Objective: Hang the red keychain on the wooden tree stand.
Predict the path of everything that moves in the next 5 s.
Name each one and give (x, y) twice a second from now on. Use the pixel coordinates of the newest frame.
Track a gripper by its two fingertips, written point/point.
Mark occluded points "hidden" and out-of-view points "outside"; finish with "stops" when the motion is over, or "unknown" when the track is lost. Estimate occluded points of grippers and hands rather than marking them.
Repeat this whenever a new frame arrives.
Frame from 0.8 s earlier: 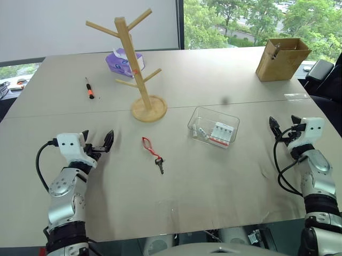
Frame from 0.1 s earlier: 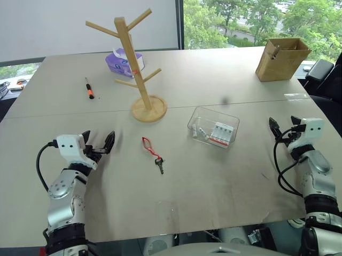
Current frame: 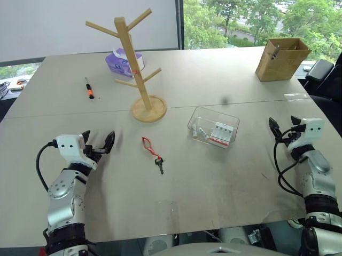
clear plastic container with electrical parts: (213, 128) (212, 127) (213, 127) (214, 124) (216, 116) (227, 97) (267, 97) (285, 97) (287, 99) (289, 100) (291, 101)
left gripper: (90, 130)/(114, 131) (122, 140)/(142, 154) (145, 158)/(160, 182) (154, 165)/(168, 192) (153, 164)/(169, 191) (153, 164)/(169, 189) (154, 161)/(170, 187) (146, 159)/(165, 177) (131, 157)/(154, 162) (121, 154)/(147, 150) (128, 152)/(153, 149)
right gripper: (269, 117)/(291, 116) (263, 102)/(281, 93) (239, 116)/(249, 104) (227, 119)/(233, 107) (227, 110)/(230, 104) (239, 94)/(240, 92) (281, 95)/(282, 92) (285, 113)/(286, 104) (264, 142)/(264, 124) (245, 168)/(245, 141) (246, 172)/(246, 145)

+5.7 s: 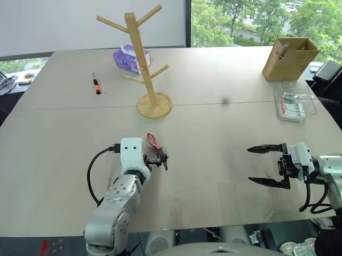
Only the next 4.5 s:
red keychain with key: (158, 151) (157, 150) (154, 148) (153, 136) (149, 89) (135, 77) (138, 84) (139, 85) (144, 86) (149, 87)
left gripper: (138, 148)/(161, 147) (143, 147)/(155, 147) (148, 146)/(150, 146) (147, 134)/(150, 134) (143, 92)/(147, 93) (132, 81)/(136, 82) (137, 87)/(141, 88) (138, 89)/(142, 89) (135, 88)/(149, 88) (132, 87)/(156, 87)
right gripper: (248, 178)/(247, 150) (247, 175)/(246, 147) (246, 173)/(245, 145) (245, 157)/(246, 130) (251, 105)/(255, 78) (252, 98)/(256, 70) (251, 100)/(255, 72) (251, 100)/(254, 72) (248, 100)/(253, 73) (246, 101)/(252, 75)

